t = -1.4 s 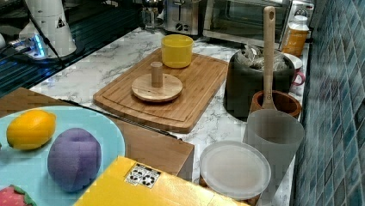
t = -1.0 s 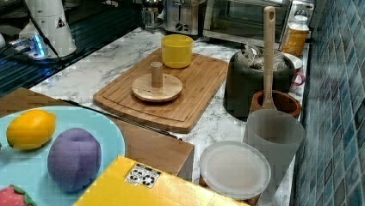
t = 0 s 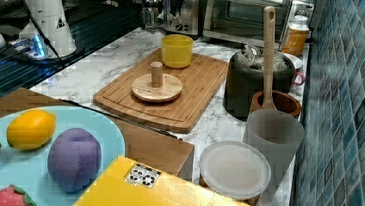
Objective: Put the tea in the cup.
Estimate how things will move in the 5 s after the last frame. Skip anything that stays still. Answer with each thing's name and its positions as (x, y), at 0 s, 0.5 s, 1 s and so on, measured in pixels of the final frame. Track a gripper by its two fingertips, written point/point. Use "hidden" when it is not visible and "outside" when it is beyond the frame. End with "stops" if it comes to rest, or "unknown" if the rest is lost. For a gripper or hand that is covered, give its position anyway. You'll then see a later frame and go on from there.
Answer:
tea bag: (176, 20) (177, 26) (178, 32) hidden hidden hidden hidden hidden hidden hidden hidden
black robot gripper: (173, 15)/(176, 15) (174, 21)/(177, 21) (175, 27)/(179, 27) (171, 28)/(180, 26) (166, 29)/(181, 24) (163, 30)/(181, 25) (162, 30)/(179, 26) stops

